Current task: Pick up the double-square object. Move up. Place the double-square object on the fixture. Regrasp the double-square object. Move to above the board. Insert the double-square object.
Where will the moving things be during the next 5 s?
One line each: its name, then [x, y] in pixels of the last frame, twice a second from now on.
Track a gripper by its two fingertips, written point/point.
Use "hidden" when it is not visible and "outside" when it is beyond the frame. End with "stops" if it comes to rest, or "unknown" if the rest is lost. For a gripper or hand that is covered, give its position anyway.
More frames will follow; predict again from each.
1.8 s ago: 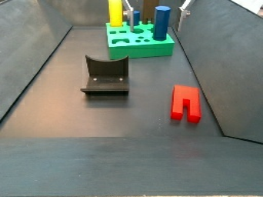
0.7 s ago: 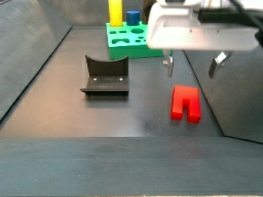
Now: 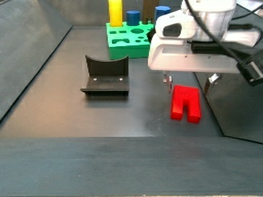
red double-square block: [186, 103] [186, 102] [187, 102] [189, 100] [191, 93] [195, 81] [200, 67] [207, 49] [202, 38] [180, 38] [158, 38]
gripper: [170, 92]/[203, 93] [168, 95]/[199, 97] [177, 94]/[191, 95] [179, 92]/[193, 94] [181, 86]/[196, 88] [184, 74]/[199, 76] [187, 60]/[204, 61] [193, 42]/[211, 43] [186, 34]/[203, 34] [164, 35]/[181, 35] [146, 36]/[162, 36]

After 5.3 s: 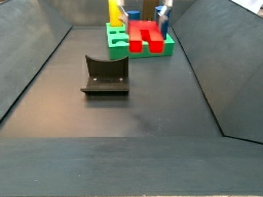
red double-square block: [145, 36] [131, 29] [119, 28] [111, 31] [108, 46] [107, 69] stops
gripper: [135, 34]/[151, 34] [122, 22]/[137, 23] [111, 19]/[126, 20] [100, 17]/[116, 18] [100, 37]/[115, 37] [100, 59]/[113, 59] [99, 60]/[112, 59] [90, 54]/[120, 53] [85, 29]/[118, 29] [84, 8]/[118, 7] [86, 6]/[120, 4]

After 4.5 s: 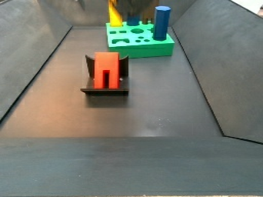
gripper: [84, 8]/[118, 7] [86, 6]/[120, 4] [86, 8]/[120, 4] [86, 9]/[121, 5] [86, 7]/[122, 5] [85, 5]/[122, 3] [89, 23]/[124, 21] [93, 49]/[125, 46] [94, 66]/[123, 63] [93, 67]/[123, 65] [100, 64]/[114, 63]

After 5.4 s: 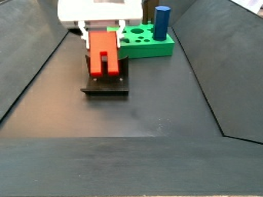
red double-square block: [104, 53] [100, 30] [97, 6] hidden hidden hidden hidden hidden [120, 2] [120, 8] [120, 13]
gripper: [97, 50]/[112, 49] [93, 26]/[110, 26] outside outside outside outside outside outside outside [115, 1]/[125, 1] [116, 14]/[126, 14]

